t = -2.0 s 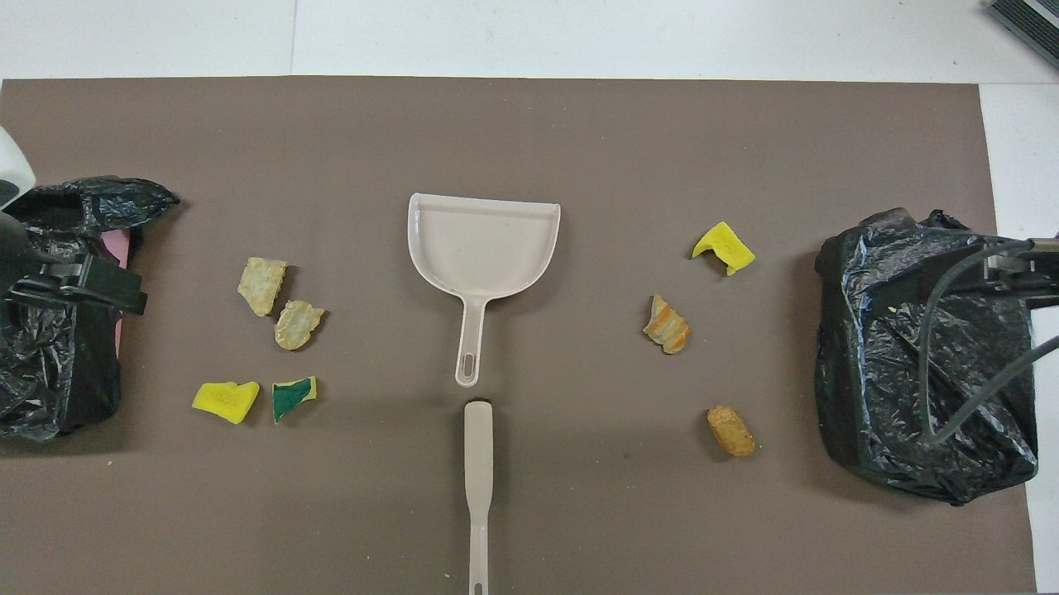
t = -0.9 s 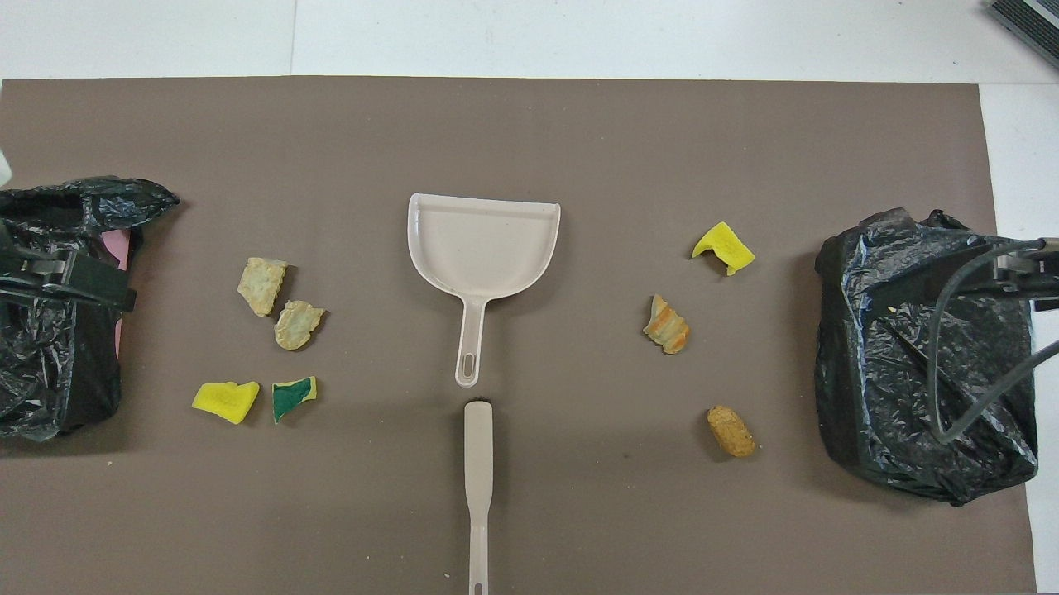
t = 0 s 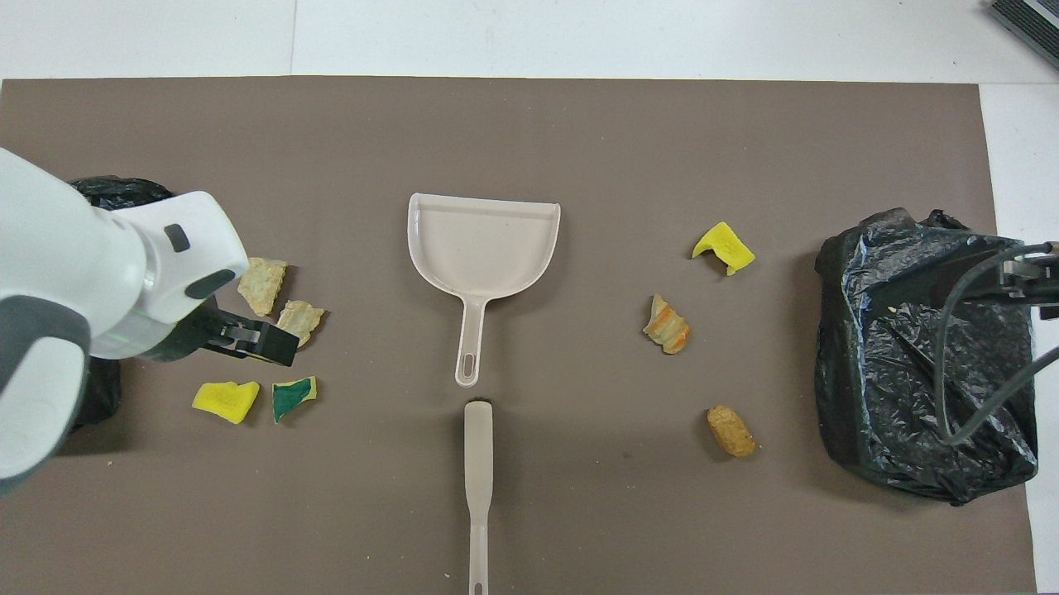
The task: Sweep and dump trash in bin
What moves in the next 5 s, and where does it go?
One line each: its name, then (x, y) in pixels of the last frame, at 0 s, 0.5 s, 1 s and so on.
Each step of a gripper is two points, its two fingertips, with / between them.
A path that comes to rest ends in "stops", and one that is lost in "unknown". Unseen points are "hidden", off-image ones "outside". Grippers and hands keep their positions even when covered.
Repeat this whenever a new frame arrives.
beige dustpan: (482, 263) (482, 263) (482, 263) (482, 263) (482, 263) (482, 263) (482, 263) (483, 259) (505, 223) (556, 184) (543, 236)
beige hand brush: (478, 494) (478, 494) (478, 494) (478, 494) (478, 494) (478, 494) (478, 494) (471, 494) (430, 472) (350, 419) (248, 399)
robot's left gripper: (282, 352)/(199, 334) (396, 399)/(316, 386) (472, 465)/(398, 452) (509, 513)/(443, 505) (512, 533)/(448, 528) (505, 538)/(456, 536) (493, 540)/(457, 538) (480, 532)/(463, 531) (445, 504)/(427, 506) (365, 448)/(347, 450) (272, 431)/(253, 438)
robot's right gripper: (1039, 305)/(937, 295) (1016, 292)/(918, 283) (850, 258)/(766, 248) (666, 265)/(596, 261) (550, 285)/(485, 282) (505, 296)/(444, 294) (495, 327)/(439, 326) (491, 332)/(466, 332) (512, 294)/(492, 294) (606, 259)/(586, 267) (633, 270)/(623, 289)

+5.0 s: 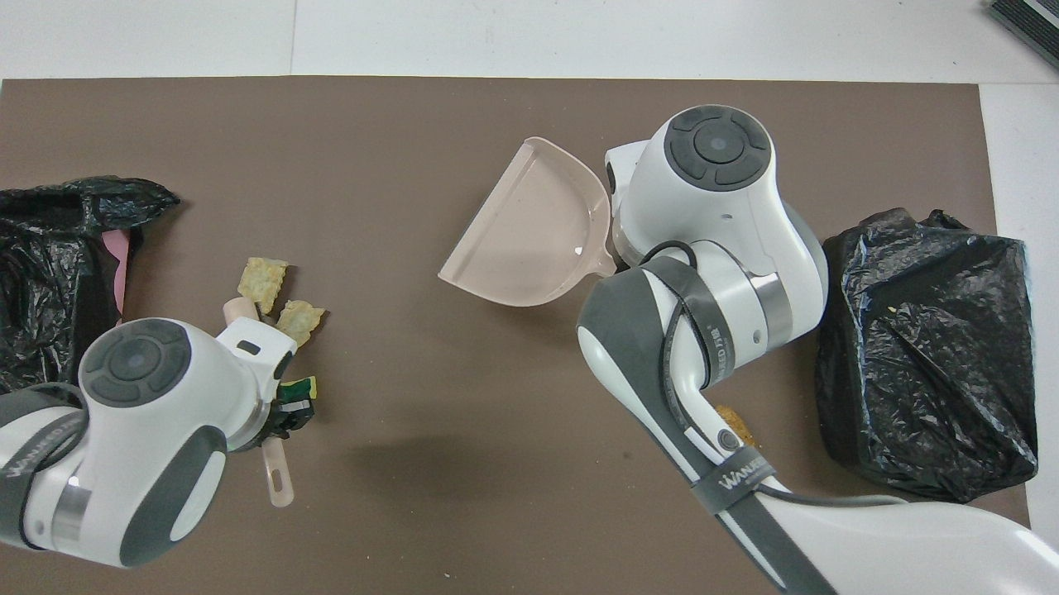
beige dustpan: (543, 231) (529, 267) (508, 297) (501, 307) stops
beige hand brush: (258, 397) (223, 419) (224, 438) (260, 428) (314, 376) (357, 316) (294, 286) (202, 293) (255, 317) (337, 324) (442, 361)
squarish bread piece: (261, 284) (261, 284) (261, 284) (261, 284) (262, 284) (265, 273) hidden (265, 273) (296, 278) (377, 287) (489, 314)
pale oval bread piece: (298, 324) (298, 324) (298, 324) (298, 324) (314, 304) (362, 251) (356, 250) (356, 250) (356, 250) (387, 240) (418, 252)
larger yellow-green sponge scrap: hidden (236, 398) (249, 394) (288, 382) (337, 340) (382, 286) (384, 293) (384, 293) (384, 293) (404, 304) (500, 346)
smaller green-yellow sponge scrap: (293, 397) (295, 397) (298, 397) (327, 396) (360, 390) (369, 370) (371, 365) (371, 365) (371, 365) (371, 365) hidden
robot's left gripper: (281, 429)/(262, 436) (205, 456)/(187, 467) (221, 479)/(204, 489) (291, 459)/(276, 469) (346, 400)/(333, 411) (394, 337)/(380, 348) (315, 317)/(299, 325) (216, 331)/(198, 335) (259, 355)/(242, 356) (338, 361)/(322, 359) (443, 398)/(426, 395)
robot's right gripper: (631, 271)/(620, 290) (610, 286)/(606, 306) (585, 296)/(584, 316) stops

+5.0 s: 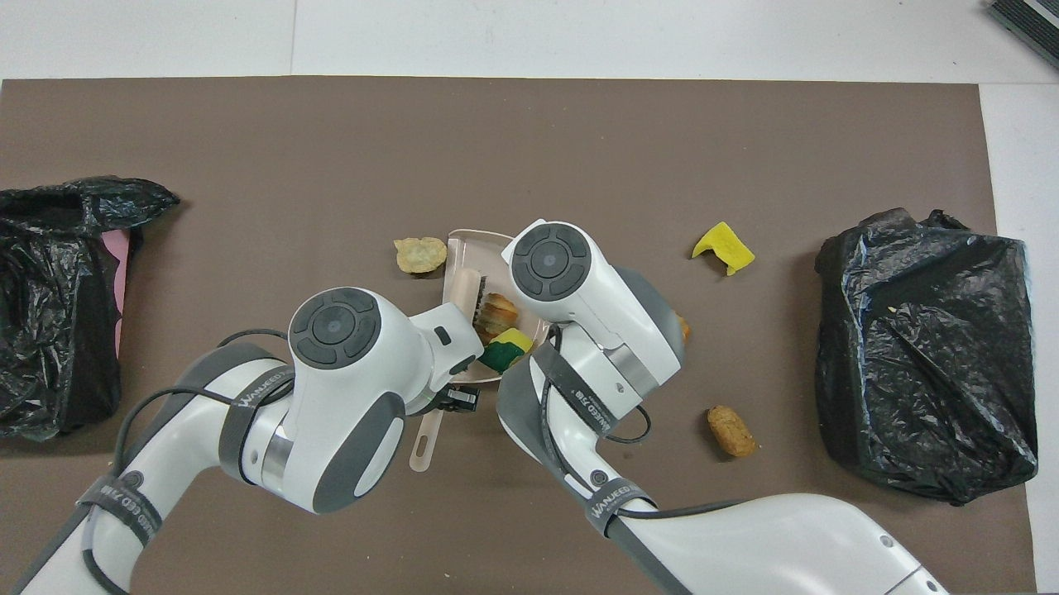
beige hand brush: (448, 364) (429, 339) (345, 372) (384, 403) (446, 376) (447, 338) (394, 297) (381, 293) (418, 327) (416, 332) (370, 329)
pale oval bread piece: (420, 253) (420, 250) (420, 250) (420, 250) (420, 250) (420, 250) (420, 250) (438, 254) (484, 265) stops
smaller green-yellow sponge scrap: hidden hidden (397, 360) (402, 359) (473, 333) (471, 313) (454, 298) (463, 316) (469, 316) stops
robot's left gripper: (447, 400)/(431, 396) (438, 379)/(421, 379) (363, 400)/(346, 406) (411, 431)/(396, 439) (471, 409)/(455, 413) (471, 374)/(454, 378) (398, 330)/(382, 332) (381, 323)/(365, 322) (433, 372)/(417, 368) (416, 363)/(400, 361) (378, 361)/(361, 362)

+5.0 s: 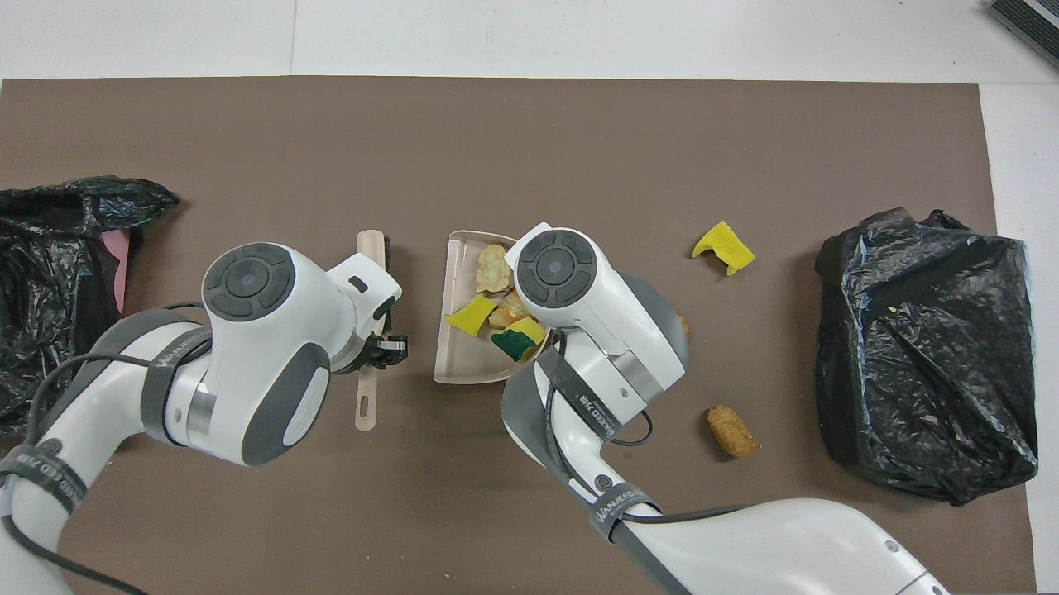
beige dustpan: (501, 307) (511, 301) (621, 271) (777, 276) (935, 284) (969, 336) (968, 373) (984, 365) (983, 354) (977, 321) (899, 271)
beige hand brush: (371, 324) (359, 382) (410, 431) (428, 445) (444, 457) stops
squarish bread piece: (513, 309) (523, 298) (636, 269) (793, 276) (952, 284) (984, 327) (950, 366) (926, 370) (922, 373) (922, 374) hidden
pale oval bread piece: (491, 268) (500, 260) (611, 223) (767, 228) (925, 236) (928, 291) (905, 337) (881, 344) (877, 344) (877, 344) hidden
larger yellow-green sponge scrap: (518, 339) (528, 331) (637, 308) (801, 317) (966, 326) (1000, 375) (924, 424) (930, 424) (935, 424) (935, 425) hidden
smaller green-yellow sponge scrap: (472, 314) (478, 306) (580, 276) (734, 284) (891, 293) (921, 348) (894, 386) (889, 394) (889, 396) (889, 397) hidden
robot's left gripper: (381, 360)/(364, 361) (373, 418)/(355, 420) (426, 467)/(409, 470) (460, 478)/(434, 483) (479, 403)/(419, 421) (423, 307)/(361, 326) (339, 263)/(272, 270) (248, 261)/(175, 258) (183, 266)/(103, 267) (147, 275)/(58, 274) (145, 280)/(56, 280)
robot's right gripper: (585, 303)/(584, 323) (594, 296)/(592, 316) (723, 273)/(719, 295) (890, 259)/(887, 284) outside outside outside outside outside outside (1042, 257)/(1038, 285)

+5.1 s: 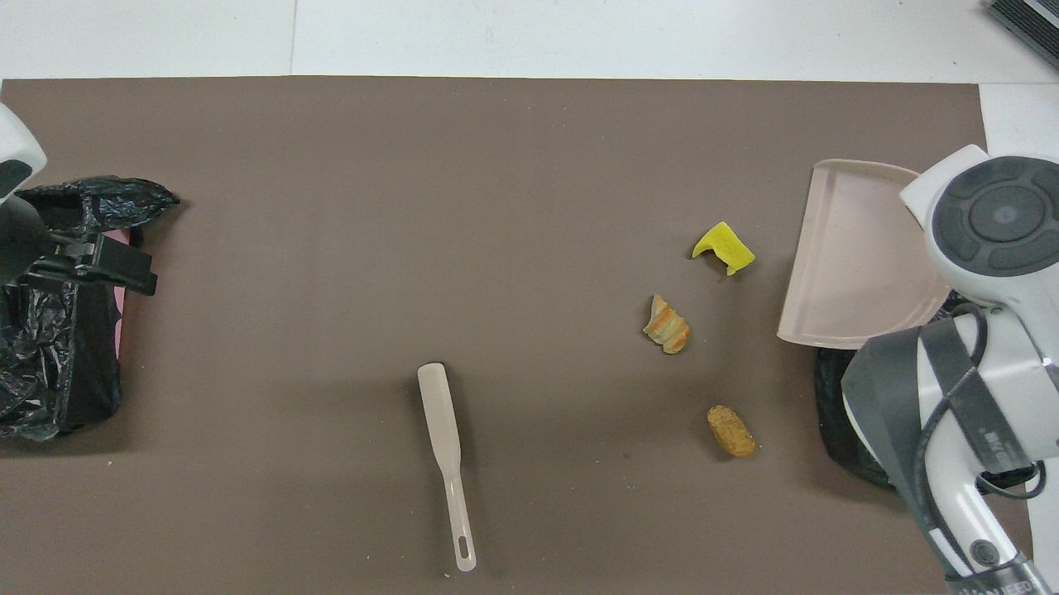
beige dustpan: (879, 259) (762, 195) (620, 162) (498, 177) (441, 227) (433, 240) stops
robot's left gripper: (146, 284)/(58, 284) (147, 298)/(59, 297) (147, 299)/(58, 298) (147, 299)/(58, 298) (147, 298)/(59, 297) (147, 292)/(58, 291) (152, 290)/(64, 289) (208, 271)/(126, 270) (325, 255)/(251, 262) (433, 261)/(366, 270) (477, 294)/(416, 301)
robot's right gripper: (1011, 258)/(1004, 286) (845, 263)/(825, 280) (669, 247)/(646, 251) (514, 260)/(492, 259) (457, 302)/(437, 303) (453, 312)/(433, 314) (470, 303)/(435, 305) (475, 340)/(428, 343) (466, 445)/(419, 452) (474, 504)/(428, 514) (484, 512)/(439, 522)

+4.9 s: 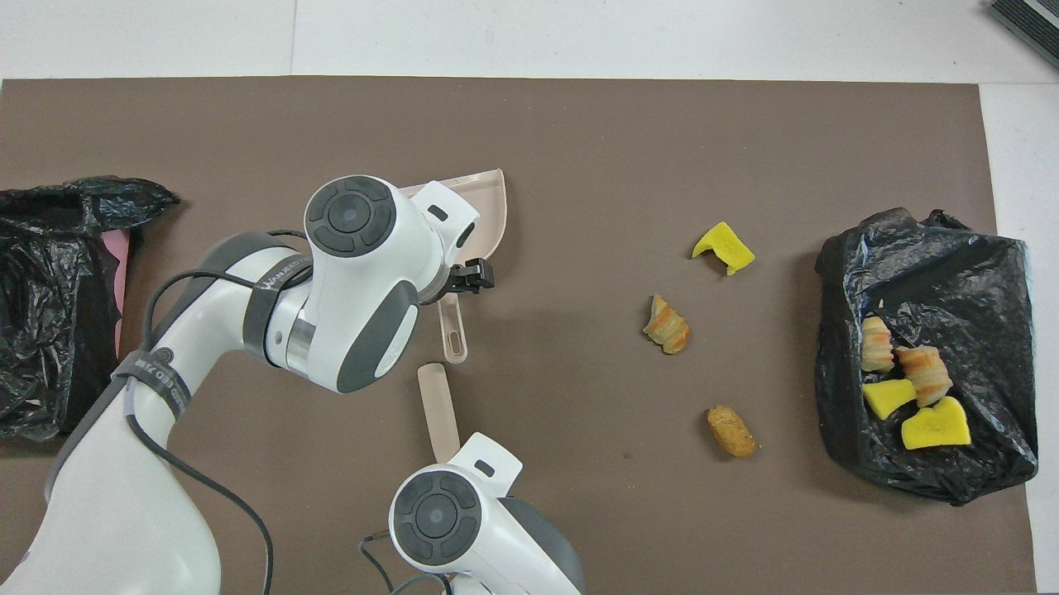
beige dustpan: (435, 243) (435, 243) (438, 235) (410, 195) (377, 167) (390, 194) (405, 258) (436, 302) (478, 329) (485, 345) (485, 348)
beige hand brush: (445, 458) (445, 458) (465, 475) (569, 503) (684, 515) (748, 528) (741, 498) (714, 429) (673, 382) (591, 383) (559, 359)
striped croissant piece: (667, 326) (667, 326) (667, 326) (667, 326) (667, 326) (667, 326) (667, 326) (660, 324) (638, 319) (532, 341) (486, 352)
brown oblong nugget: (731, 431) (731, 431) (731, 431) (731, 431) (731, 431) (731, 431) (726, 428) (685, 395) (645, 374) (571, 388) hidden
robot's left gripper: (473, 283)/(411, 292) (481, 305)/(423, 311) (460, 304)/(440, 306) (431, 264)/(409, 266) (359, 243)/(337, 239) (329, 259)/(311, 245) (312, 294)/(307, 273) (347, 331)/(345, 310) (401, 365)/(397, 344) (407, 385)/(401, 364) (415, 382)/(410, 362)
robot's right gripper: (485, 514)/(440, 523) (477, 515)/(440, 523) (479, 538)/(461, 541) (570, 579)/(550, 579) outside/(659, 591) (741, 593)/(722, 583) (730, 568)/(712, 559) (707, 478)/(690, 471) (684, 422)/(667, 420) (600, 449)/(583, 450) (548, 439)/(530, 440)

